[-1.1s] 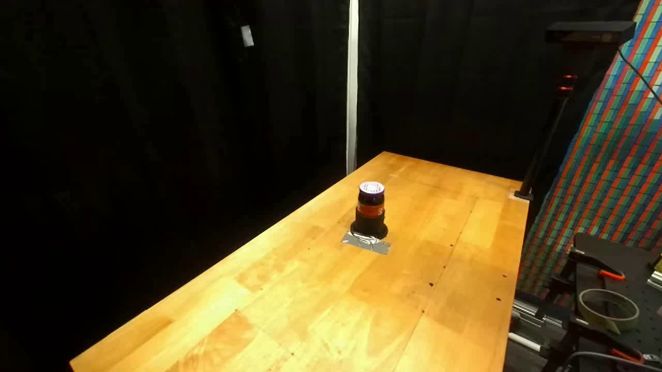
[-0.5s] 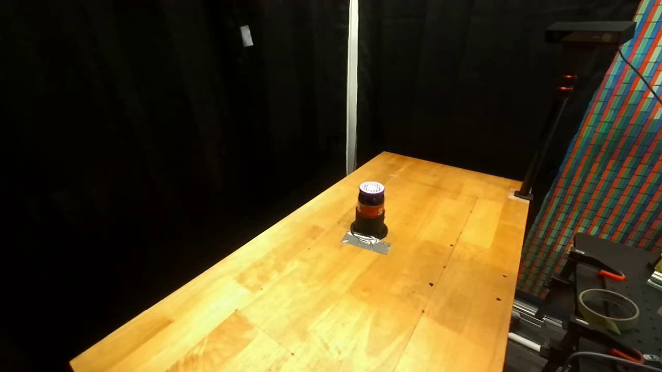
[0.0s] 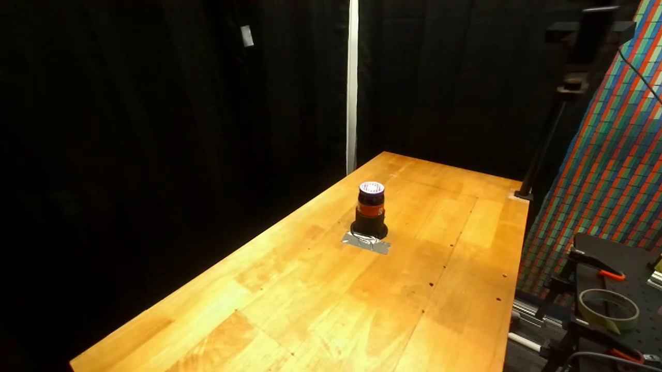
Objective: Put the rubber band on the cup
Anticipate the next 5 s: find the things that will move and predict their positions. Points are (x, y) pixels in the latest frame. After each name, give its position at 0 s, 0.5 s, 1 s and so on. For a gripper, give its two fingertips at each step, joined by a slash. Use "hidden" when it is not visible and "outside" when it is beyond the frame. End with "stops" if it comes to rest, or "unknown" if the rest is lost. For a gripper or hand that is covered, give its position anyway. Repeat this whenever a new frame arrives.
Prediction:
thin rubber band: (571, 91) (444, 116) (391, 147) (369, 168) (367, 178) (373, 185) (379, 191) (384, 196) stops
black robot gripper: (567, 95)/(575, 93) (434, 123)/(454, 111) (381, 154)/(401, 142) (358, 177)/(380, 164) (356, 190)/(379, 178) (366, 198)/(389, 187) (378, 205)/(401, 194) (391, 210)/(411, 202) (404, 213)/(415, 208) (408, 210)/(412, 207) (407, 211)/(409, 208)

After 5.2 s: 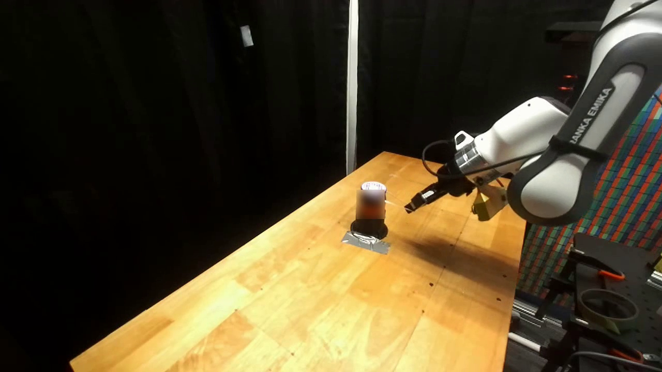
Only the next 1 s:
black robot gripper: (407, 212)/(408, 209) (398, 205)/(399, 201) (389, 197)/(390, 194)

